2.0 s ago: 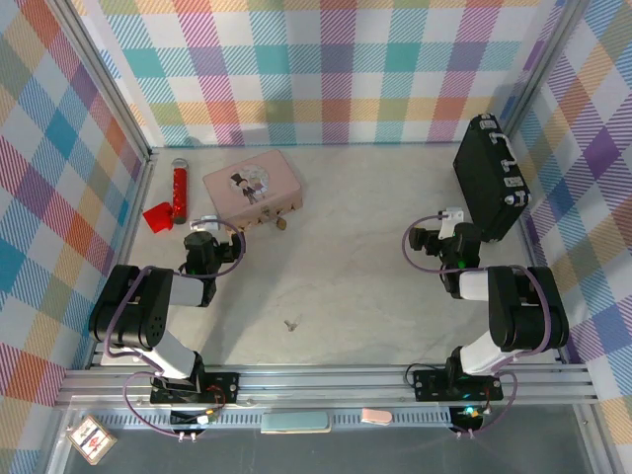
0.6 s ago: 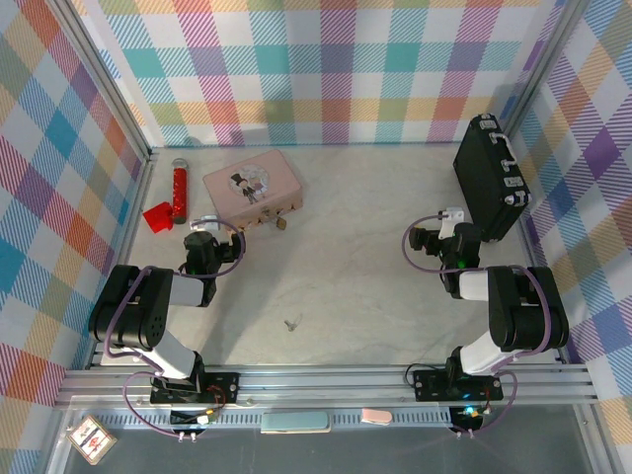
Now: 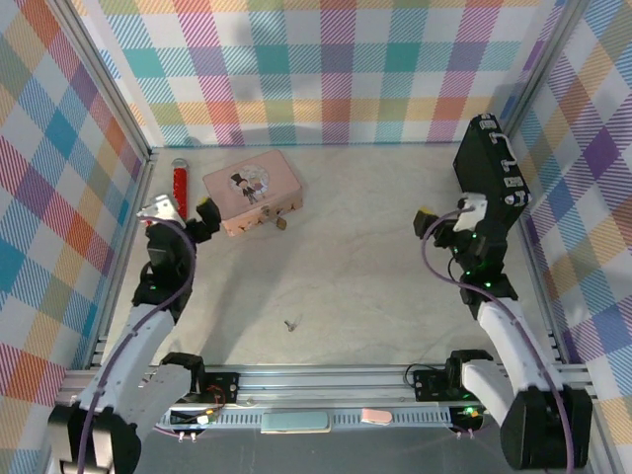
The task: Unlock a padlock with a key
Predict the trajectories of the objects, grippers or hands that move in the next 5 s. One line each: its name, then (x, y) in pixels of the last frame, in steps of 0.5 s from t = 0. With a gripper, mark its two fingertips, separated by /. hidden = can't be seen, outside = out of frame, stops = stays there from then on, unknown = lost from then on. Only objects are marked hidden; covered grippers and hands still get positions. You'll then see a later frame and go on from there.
robot's left gripper: (164, 214)/(200, 199) (187, 269)/(218, 251) (213, 278)/(243, 268) (201, 275)/(232, 265) stops
robot's right gripper: (425, 208)/(459, 209) (412, 232)/(442, 245) (326, 288)/(353, 288) (288, 317)/(307, 313) (287, 325)/(300, 322) (287, 326)/(297, 324) (289, 326)/(296, 325) (291, 325)/(293, 325) (291, 325)/(293, 325) (296, 323)/(296, 323) (310, 317)/(310, 317)

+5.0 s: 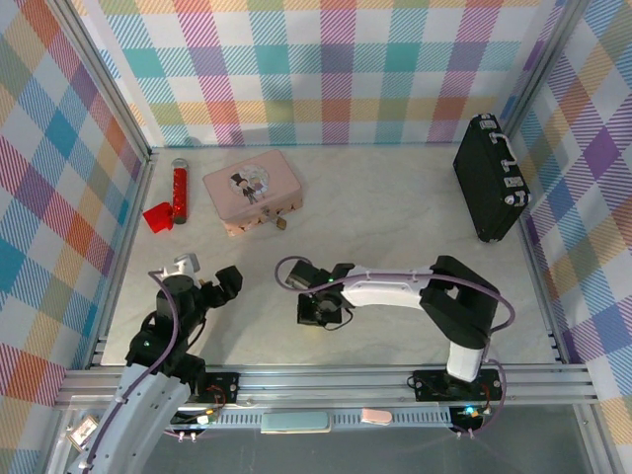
small silver key: hidden (303, 295) (300, 293) (295, 289) (290, 285) (287, 283) (285, 281) (285, 281) (284, 281) (287, 275) (290, 267)
robot's left gripper: (198, 278)/(230, 267) (219, 276)/(247, 267) (256, 270)/(274, 267) (273, 268)/(287, 267) (274, 266)/(284, 265) (276, 267)/(283, 266) (278, 266)/(280, 265) (276, 267)/(277, 267) (278, 266)/(279, 266) (277, 266)/(278, 266) (271, 259)/(271, 259)
robot's right gripper: (309, 317)/(309, 317) (310, 297)/(310, 297) (295, 282)/(295, 283) (292, 279)/(292, 280) (291, 279)/(291, 279) (288, 280)/(288, 280) (287, 278)/(287, 279) (286, 279)/(286, 279) (288, 277)/(288, 278) (287, 277)/(288, 277) (290, 264)/(301, 269)

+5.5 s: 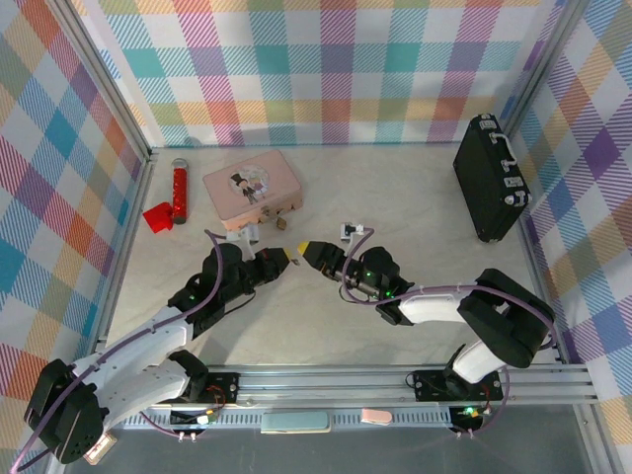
small silver key: (293, 260) (295, 256) (297, 252) stops
robot's left gripper: (285, 247)/(286, 247) (290, 237)/(291, 237) (293, 237)/(293, 237) stops

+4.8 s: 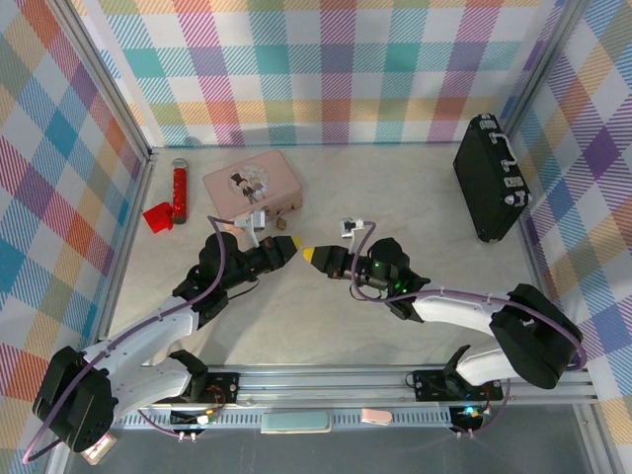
small silver key: (301, 250) (310, 253) (330, 252) (334, 251) (340, 250) (345, 245) (352, 244) (357, 245) (357, 247) (356, 252) (355, 256)
pink tin case: (253, 192) (253, 192) (253, 192) (253, 192) (253, 192) (253, 192) (253, 192) (253, 192) (254, 193) (255, 196) (257, 207)
robot's left gripper: (297, 235)/(298, 235) (269, 228)/(279, 226) (235, 230)/(260, 225) (238, 236)/(264, 228) (244, 248)/(267, 238) (246, 246)/(268, 234) (251, 234)/(271, 222) (261, 222)/(278, 211) (266, 218)/(276, 211) (275, 214)/(277, 213) (284, 233)/(285, 233)
robot's right gripper: (307, 248)/(307, 248) (319, 251)/(319, 251) (336, 253)/(336, 253) (339, 252)/(339, 252) (346, 250)/(347, 250) (351, 245)/(351, 245) (358, 246)/(358, 246) (362, 246)/(362, 246) (365, 247)/(365, 247) (363, 249)/(363, 249) (361, 259)/(361, 259)

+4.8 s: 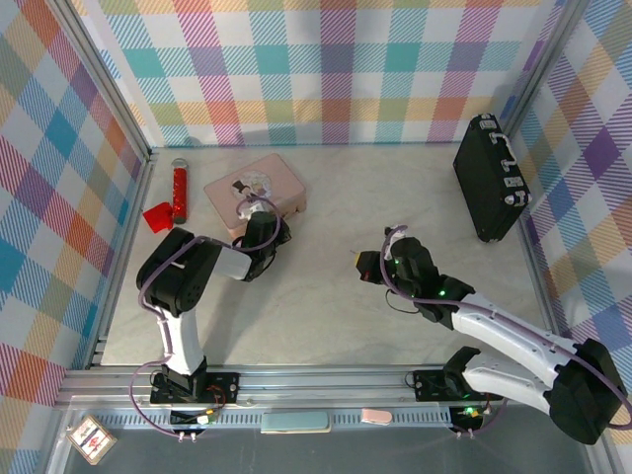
small silver key: (355, 254) (355, 258) (354, 261) (352, 262) (352, 262) (351, 261) (346, 262) (336, 269) (324, 274) (310, 279) (299, 283)
pink tin case: (256, 198) (258, 219) (256, 227) stops
robot's left gripper: (279, 220)/(281, 219) (284, 248)/(285, 248) (260, 270)/(271, 269) (256, 270)/(274, 269) (263, 269)/(273, 268) (267, 268)/(272, 268) (271, 268)/(273, 268) (274, 267)/(276, 266) stops
robot's right gripper: (361, 254)/(361, 254) (360, 259)/(361, 259) (358, 262)/(358, 262) (355, 263)/(355, 263) (355, 263)/(355, 263) (353, 262)/(353, 262) (347, 263)/(347, 263) (339, 269)/(339, 269) (322, 279)/(323, 279) (310, 282)/(310, 282) (300, 282)/(301, 282)

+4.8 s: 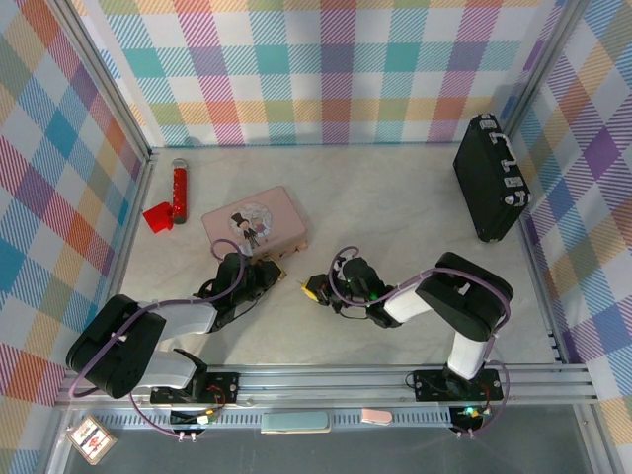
small silver key: (301, 283) (294, 282) stops
robot's right gripper: (304, 284)/(304, 284) (296, 283)/(296, 283) stops

